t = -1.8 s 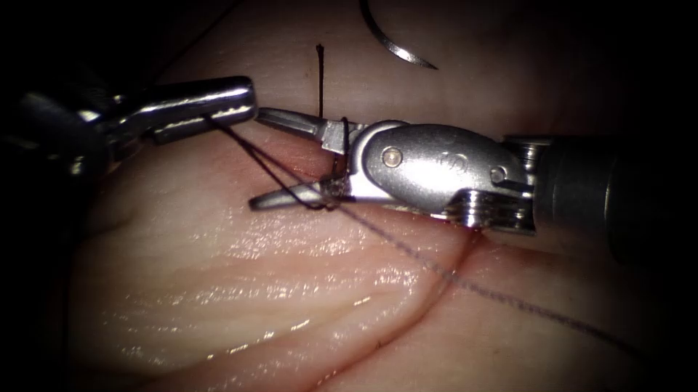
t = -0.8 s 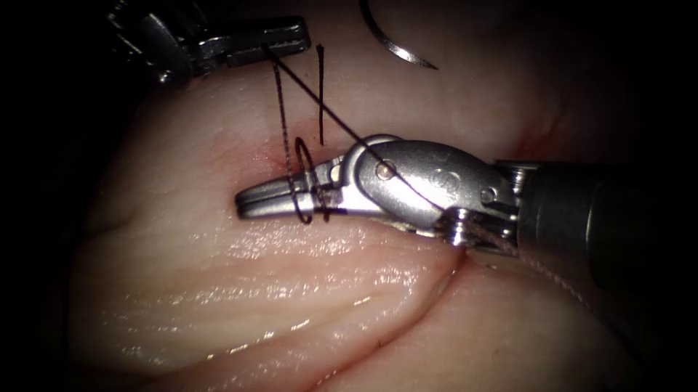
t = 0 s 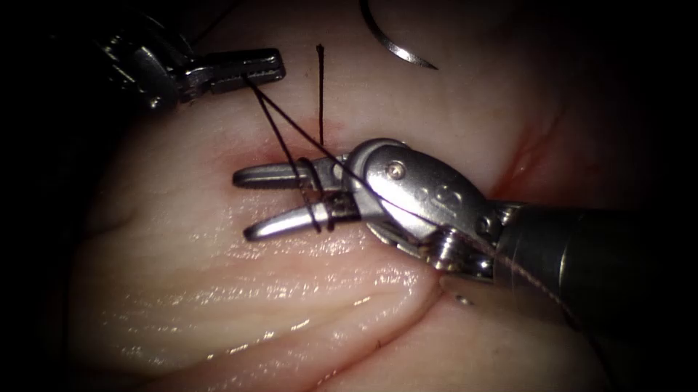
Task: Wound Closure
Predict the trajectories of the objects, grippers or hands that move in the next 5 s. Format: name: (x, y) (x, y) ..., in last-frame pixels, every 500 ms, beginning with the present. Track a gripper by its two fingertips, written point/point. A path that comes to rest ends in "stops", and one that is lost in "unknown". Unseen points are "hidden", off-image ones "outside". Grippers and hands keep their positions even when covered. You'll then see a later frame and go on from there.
dark suture thread: (327, 174) (329, 181) (332, 187) (332, 191) (333, 193) (337, 194) (341, 194) (345, 191) (350, 186) (352, 181) (349, 178)
left gripper: (278, 57)/(284, 74) (264, 91)/(269, 108) (249, 125)/(254, 142) (273, 172)/(275, 188) (310, 184)/(313, 198) (324, 192)/(327, 206) (328, 193)/(332, 209) (330, 176)/(333, 192) (331, 148)/(334, 164) (333, 128)/(336, 146) (332, 125)/(335, 142)
right gripper: (233, 177)/(244, 234) (242, 148)/(251, 211) (250, 119)/(258, 187) (265, 105)/(268, 172) (268, 100)/(268, 167) (278, 98)/(267, 167) (295, 94)/(279, 156) (311, 85)/(291, 141) (326, 74)/(302, 125) (336, 69)/(310, 115) (326, 61)/(297, 107)

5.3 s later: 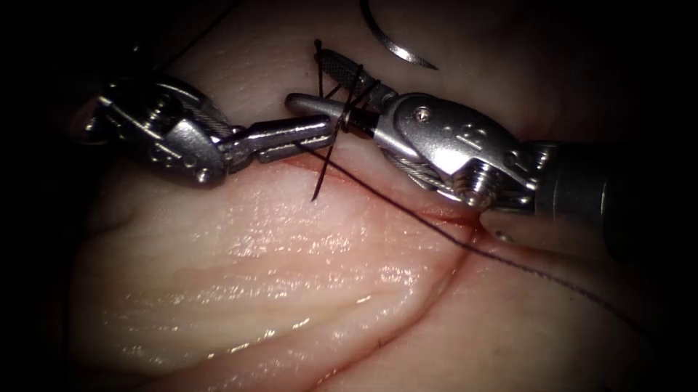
dark suture thread: (346, 176) (342, 184) (349, 179) (349, 164) (341, 161) (333, 163) (321, 163) (318, 165) (317, 167) stops
left gripper: (330, 123)/(333, 139) (332, 142)/(335, 159) (313, 125)/(318, 142) (280, 74)/(285, 90) (252, 0)/(256, 11) outside outside outside outside outside outside
right gripper: (317, 54)/(287, 101) (315, 53)/(306, 65) (304, 89)/(296, 101) (293, 130)/(285, 143) (293, 147)/(287, 159) (291, 159)/(286, 170) (298, 180)/(291, 193) (296, 190)/(289, 203) (292, 198)/(284, 211) (288, 205)/(280, 219) (284, 211)/(276, 225)

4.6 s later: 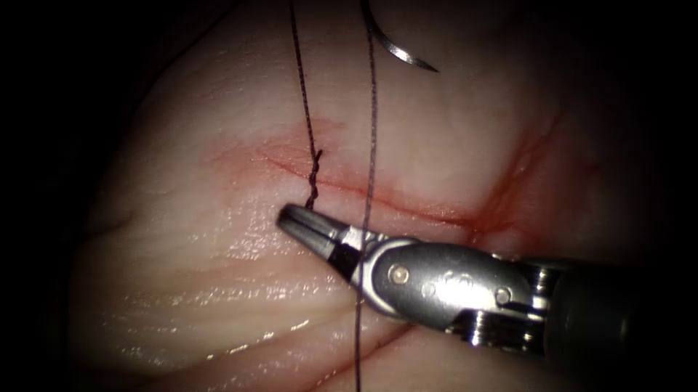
dark suture thread: (315, 169) (312, 171) (309, 172) (306, 174) (307, 174) (308, 174) (309, 174) (309, 178) (309, 181) (309, 189) (310, 198)
left gripper: outside outside outside outside outside outside outside outside (209, 139)/(209, 160) (210, 167)/(210, 186) (212, 212)/(211, 229)
right gripper: (287, 207)/(279, 221) (283, 212)/(276, 226) (280, 217)/(272, 232) (276, 222)/(268, 237) (280, 227)/(262, 262) (284, 232)/(255, 287) (288, 237)/(249, 313) (303, 214)/(279, 264) (319, 190)/(309, 215) (294, 159)/(290, 175) (242, 124)/(240, 140)

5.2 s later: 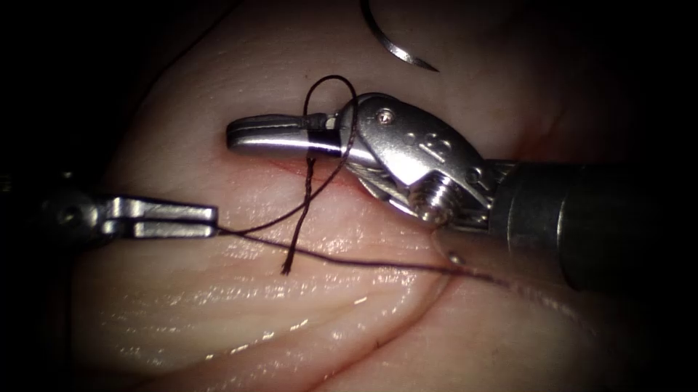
dark suture thread: (309, 200) (323, 199) (333, 176) (328, 183) (326, 180) (325, 200) (320, 211) (311, 209) (302, 206) (305, 204) (306, 202)
left gripper: (217, 215)/(216, 231) (230, 172)/(229, 187) (257, 136)/(256, 151) (255, 127)/(255, 143) (253, 134)/(253, 149) (245, 173)/(245, 188) (240, 196)/(240, 211) outside outside outside outside
right gripper: (229, 126)/(228, 142) (249, 171)/(253, 186) (243, 240)/(252, 255) (236, 265)/(279, 316) (251, 260)/(296, 306) (266, 248)/(289, 272) (278, 227)/(288, 238) (286, 194)/(295, 206) (293, 160)/(302, 173) (284, 151)/(293, 164) (282, 145)/(291, 159)

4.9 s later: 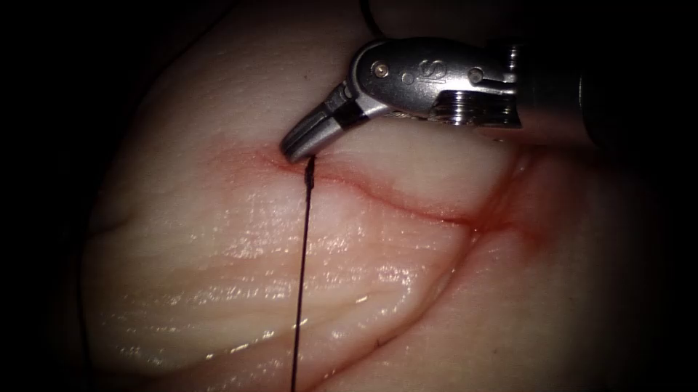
dark suture thread: (306, 203) (306, 199) (306, 209) (306, 219) (305, 229) (315, 217) (326, 209) (330, 210) (323, 209) stops
left gripper: outside outside outside outside (246, 278)/(244, 315) (267, 161)/(263, 190) (272, 91)/(270, 114) (261, 124)/(259, 142) (272, 207)/(270, 223) (305, 244)/(303, 262) (327, 246)/(325, 264)
right gripper: (282, 147)/(291, 160) (280, 139)/(289, 152) (311, 137)/(317, 151) (342, 134)/(345, 150) (373, 132)/(373, 148) (298, 172)/(298, 190) (265, 198)/(266, 216) (270, 187)/(270, 204) (299, 130)/(283, 171) (310, 114)/(288, 153) (317, 117)/(292, 146)

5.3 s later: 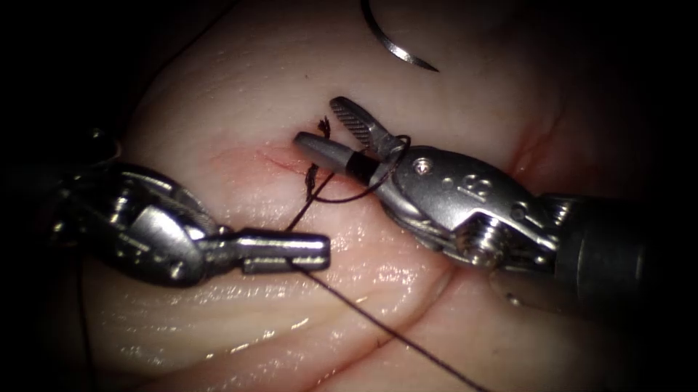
dark suture thread: (322, 203) (317, 198) (303, 193) (272, 172) (272, 166) (278, 166) (283, 167) (280, 170) (288, 172) (303, 175) (314, 176)
left gripper: (329, 245)/(327, 262) (297, 193)/(297, 210) (221, 80)/(224, 97) (180, 22)/(184, 38) outside outside outside outside outside outside outside
right gripper: (333, 101)/(296, 139) (313, 119)/(304, 130) (315, 132)/(307, 144) (322, 157)/(315, 169) (308, 178)/(301, 192) (303, 189)/(297, 203) (299, 195)/(291, 210) (291, 201)/(283, 216) (304, 198)/(290, 225) (340, 184)/(308, 240) (366, 173)/(321, 250)

